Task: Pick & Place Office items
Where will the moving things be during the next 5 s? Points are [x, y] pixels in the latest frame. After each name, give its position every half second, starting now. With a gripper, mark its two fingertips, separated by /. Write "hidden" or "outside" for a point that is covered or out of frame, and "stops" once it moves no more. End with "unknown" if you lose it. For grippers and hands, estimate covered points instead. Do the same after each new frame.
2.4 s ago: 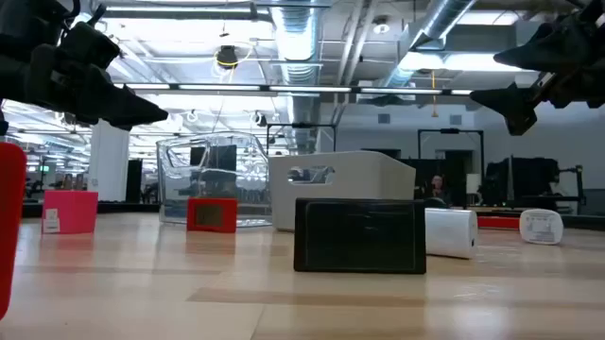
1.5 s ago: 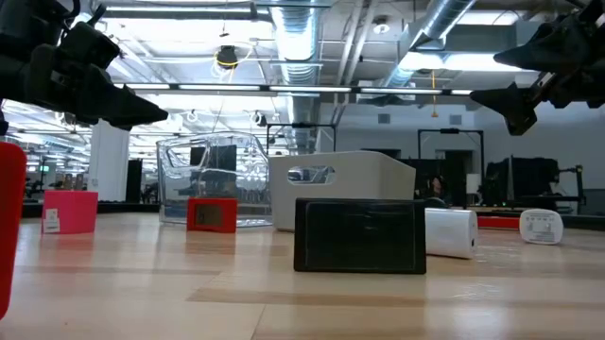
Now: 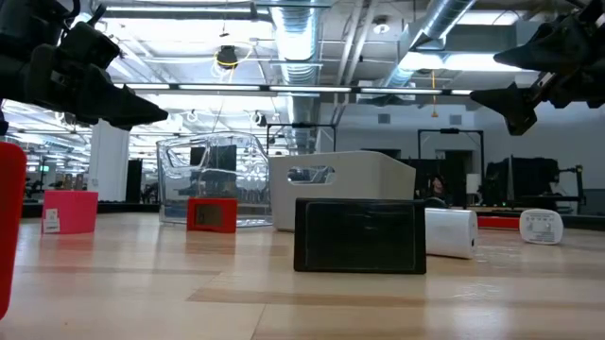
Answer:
robot's left gripper: [167, 117]/[157, 112] [167, 116]/[157, 113] [171, 93]/[161, 84] outside outside outside outside outside outside outside outside
robot's right gripper: [491, 64]/[470, 98] [486, 65]/[467, 97] outside/[487, 38] outside outside outside outside/[444, 7] [494, 134]/[505, 134] [497, 154]/[510, 158] [495, 184]/[509, 185] [495, 230]/[505, 222]

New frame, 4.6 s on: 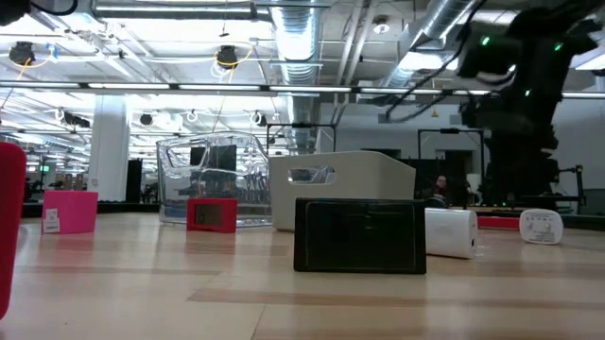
red marker: [495, 223] [495, 223] [495, 223] [486, 214] [461, 176] [411, 78] [350, 105] [348, 152] hidden hidden hidden
robot's right gripper: [495, 197]/[508, 195] [496, 233]/[506, 225] [497, 232]/[505, 227] [494, 229]/[500, 225] [458, 173]/[464, 172] [404, 77]/[411, 88] [344, 109]/[353, 118] [347, 152]/[356, 152] [366, 180]/[375, 179] [360, 187]/[368, 188] [357, 186]/[366, 187]

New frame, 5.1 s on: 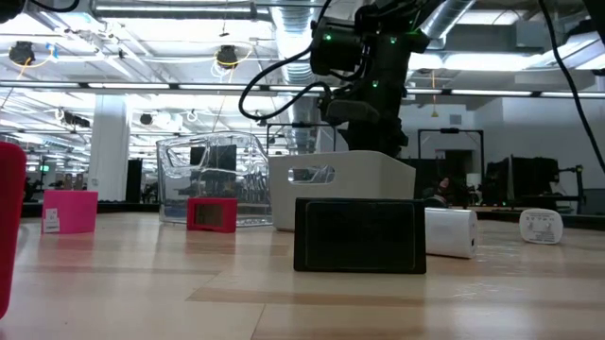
robot's right gripper: [356, 186]/[366, 187] [350, 163]/[363, 167] [425, 55]/[432, 71] outside outside outside outside outside outside outside outside

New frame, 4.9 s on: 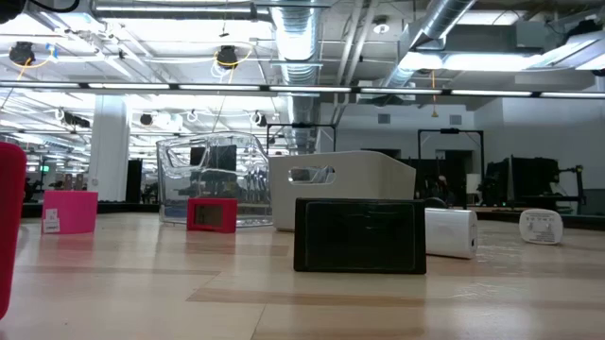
black marker: hidden hidden hidden hidden [569, 76] [405, 92] [341, 111] [343, 121] hidden hidden hidden
robot's right gripper: outside outside outside outside outside/[575, 107] [347, 77]/[341, 76] [336, 104]/[340, 110] [347, 146]/[350, 149] [350, 179]/[352, 181] [354, 183]/[357, 184] [374, 89]/[377, 98]

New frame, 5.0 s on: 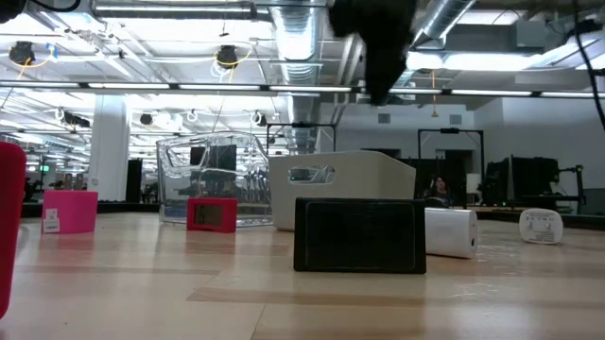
black digital clock: [360, 236] [360, 236] [360, 236] [360, 236] [360, 236] [360, 236] [360, 236] [360, 236] [360, 236] [354, 234] [355, 216]
robot's right gripper: [374, 89]/[377, 98] outside [441, 74]/[427, 72] [427, 101]/[406, 104] [407, 90]/[382, 101] [400, 163]/[375, 166] [408, 189]/[387, 192] [405, 214]/[385, 213] [401, 231]/[384, 227] [390, 232]/[385, 230] [351, 98]/[350, 100]

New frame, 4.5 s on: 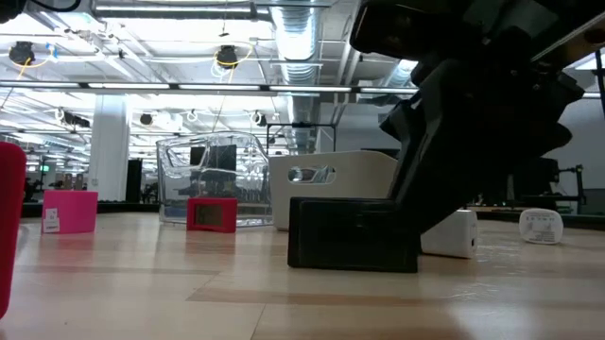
black digital clock: [354, 234] [355, 216] [355, 198] [356, 179] [356, 184] hidden hidden hidden hidden hidden hidden
robot's right gripper: [390, 232]/[385, 230] [351, 98]/[350, 100] [335, 102]/[338, 103] [365, 175]/[366, 175] [363, 179]/[364, 179] [361, 178]/[364, 178] [350, 143]/[352, 145] [316, 24]/[315, 38] [222, 100]/[239, 106] [217, 184]/[236, 186] [212, 179]/[231, 182]

